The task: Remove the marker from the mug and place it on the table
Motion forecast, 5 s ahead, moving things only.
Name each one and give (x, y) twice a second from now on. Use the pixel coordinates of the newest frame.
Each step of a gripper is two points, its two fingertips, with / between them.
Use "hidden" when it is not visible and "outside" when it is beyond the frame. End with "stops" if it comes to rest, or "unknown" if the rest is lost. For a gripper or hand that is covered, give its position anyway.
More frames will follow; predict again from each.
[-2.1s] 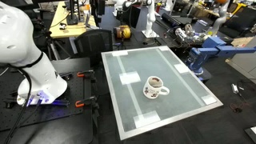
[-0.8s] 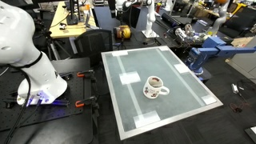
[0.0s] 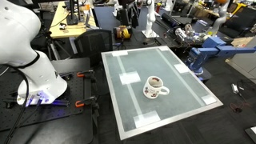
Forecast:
gripper: (132, 32)/(137, 25) (135, 47)/(142, 39) (138, 60)/(145, 51) (137, 68)/(145, 59) (138, 68)/(145, 59) (141, 75)/(150, 66) (146, 79)/(154, 73) (148, 81)/(154, 76) (150, 84)/(156, 79) (153, 83)/(159, 78) (153, 85)/(158, 80)

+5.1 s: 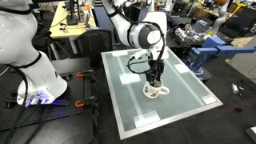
green-capped marker: (155, 86) (156, 88) hidden hidden hidden hidden (166, 74) (163, 62) (151, 53) (139, 48) (133, 53)
gripper: (153, 86)/(158, 80) (155, 88)/(160, 82) (158, 89)/(162, 85) (160, 89)/(161, 87) (161, 88)/(162, 87) (166, 82)/(167, 81) (170, 72)/(171, 71) (168, 58)/(169, 57) (156, 50)/(157, 49) (143, 46)/(144, 45) (137, 52)/(137, 51)

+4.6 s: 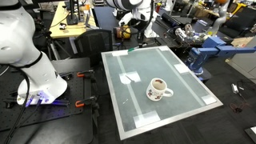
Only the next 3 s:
green-capped marker: (136, 48) (132, 54) (132, 60) (132, 63) stops
gripper: (141, 47)/(142, 46) (137, 54)/(137, 53) (136, 59)/(136, 58) (136, 62)/(136, 61) (137, 62)/(138, 57) (139, 56)/(141, 50) (140, 47)/(142, 41)

